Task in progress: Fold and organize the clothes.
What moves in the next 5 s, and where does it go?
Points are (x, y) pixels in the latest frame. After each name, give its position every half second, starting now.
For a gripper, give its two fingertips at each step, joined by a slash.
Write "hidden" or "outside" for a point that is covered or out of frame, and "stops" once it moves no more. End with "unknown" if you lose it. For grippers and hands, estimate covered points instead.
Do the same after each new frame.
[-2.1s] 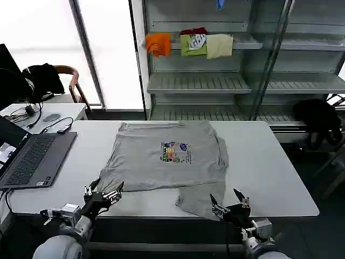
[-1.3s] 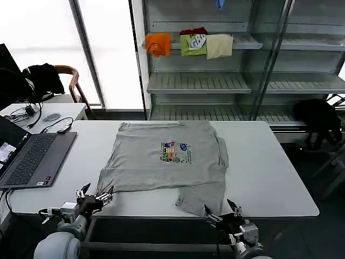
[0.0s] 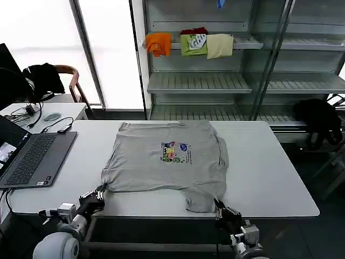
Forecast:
grey printed shirt: (168, 161) (169, 156) (169, 150) (169, 147) stops
robot's left gripper: (105, 183)/(105, 183) (109, 165)/(109, 165) (109, 152)/(110, 152) (109, 151)/(110, 151) (106, 151)/(111, 150) (101, 150)/(117, 148) (100, 149)/(117, 148) (101, 155)/(117, 156) (101, 156)/(118, 157) (111, 159)/(111, 159) (112, 164)/(112, 164)
robot's right gripper: (216, 191)/(216, 191) (215, 167)/(215, 167) (210, 146)/(210, 146) (206, 137)/(206, 137) (203, 135)/(203, 135) (198, 132)/(214, 130) (206, 124)/(222, 123) (214, 139)/(230, 137) (219, 157)/(228, 156) (220, 161)/(220, 161) (220, 162)/(220, 162)

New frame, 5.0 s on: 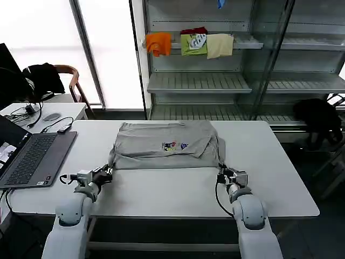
grey printed shirt: (169, 146) (168, 154) (167, 161) (164, 169) (162, 174) stops
robot's left gripper: (112, 164)/(112, 164) (109, 164)/(109, 164) (99, 174)/(99, 174) (94, 192)/(95, 192) (82, 194)/(101, 194) (70, 177)/(90, 176) (91, 149)/(109, 149) (104, 139)/(119, 140) (104, 142)/(119, 144) (112, 145)/(112, 145) (115, 147)/(115, 147)
robot's right gripper: (220, 162)/(220, 162) (223, 164)/(223, 164) (224, 175)/(224, 175) (222, 190)/(222, 190) (217, 194)/(237, 190) (217, 170)/(237, 168) (203, 140)/(220, 139) (201, 131)/(216, 130) (198, 133)/(212, 131) (202, 136)/(202, 136) (200, 137)/(200, 137)

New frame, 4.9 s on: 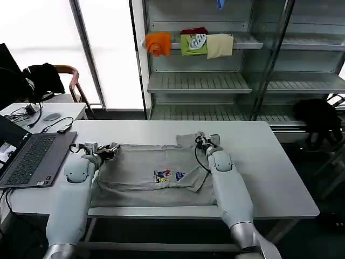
grey printed shirt: (161, 175) (160, 175) (159, 175) (157, 180) (157, 185) stops
robot's left gripper: (115, 146)/(115, 146) (115, 147)/(115, 147) (111, 140)/(111, 140) (105, 152)/(105, 152) (104, 166)/(104, 166) (96, 171)/(112, 173) (92, 170)/(108, 171) (86, 176)/(104, 176) (85, 181)/(103, 178) (91, 181)/(103, 179) (100, 180)/(100, 180)
robot's right gripper: (200, 137)/(200, 137) (199, 136)/(199, 136) (195, 134)/(195, 134) (203, 150)/(203, 150) (211, 164)/(211, 164) (206, 175)/(223, 172) (213, 179)/(231, 174) (215, 175)/(233, 171) (217, 149)/(238, 146) stops

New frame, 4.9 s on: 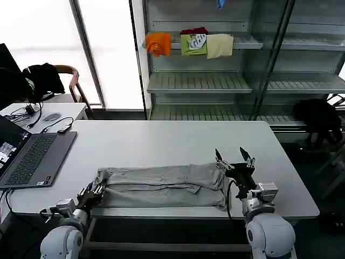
grey printed shirt: (158, 187) (157, 187) (125, 182) (94, 179) (116, 183) (124, 183) stops
robot's left gripper: (100, 180)/(100, 180) (99, 179)/(99, 179) (74, 164)/(74, 164) (38, 142)/(38, 142) (101, 150)/(101, 150) (142, 166)/(145, 167) (148, 172)/(164, 182) (156, 175)/(172, 184) (128, 150)/(147, 155) (86, 159)/(105, 159) (83, 174)/(101, 174)
robot's right gripper: (218, 147)/(238, 145) (218, 148)/(239, 146) (221, 151)/(242, 150) (221, 156)/(241, 155) (225, 162)/(245, 161) (225, 164)/(245, 163) (223, 165)/(243, 164) stops

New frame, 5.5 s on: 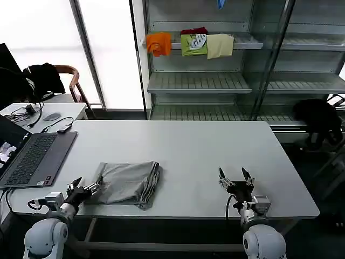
grey printed shirt: (124, 183) (124, 183) (124, 183) (125, 183) (99, 174) (59, 157) (79, 167) (108, 167) (141, 165) (155, 169) (155, 169)
robot's left gripper: (84, 178)/(101, 177) (85, 176)/(102, 174) (94, 179)/(99, 178) (101, 180)/(101, 180) (82, 166)/(82, 166) (41, 135)/(41, 135) (69, 142)/(69, 142) (119, 152)/(120, 152) (151, 147)/(160, 151) (172, 148)/(190, 157) (150, 134)/(169, 141)
robot's right gripper: (221, 166)/(240, 165) (221, 166)/(240, 166) (221, 166)/(240, 166) (222, 166)/(241, 166) (225, 167)/(244, 167) (223, 169)/(242, 169) (229, 174)/(248, 175) (230, 176)/(249, 177) (230, 176)/(249, 177) (225, 175)/(244, 176) (202, 171)/(219, 172)

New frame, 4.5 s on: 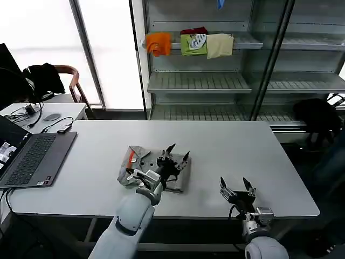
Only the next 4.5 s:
grey printed shirt: (155, 169) (155, 169) (155, 169) (156, 169) (164, 169) (176, 168) (188, 166) stops
robot's left gripper: (172, 148)/(190, 157) (150, 134)/(169, 141) (118, 137)/(137, 141) (110, 143)/(130, 146) (109, 147)/(129, 150) (110, 150)/(130, 152) (110, 153)/(129, 155) (105, 151)/(125, 153) (96, 149)/(115, 149) (97, 157)/(116, 156)
robot's right gripper: (225, 175)/(244, 176) (202, 171)/(219, 172) (181, 171)/(186, 172) (181, 173)/(181, 173) (188, 165)/(188, 165) (205, 156)/(205, 156) (211, 153)/(227, 155) (237, 164)/(256, 162) (267, 163)/(288, 160) (260, 160)/(280, 157)

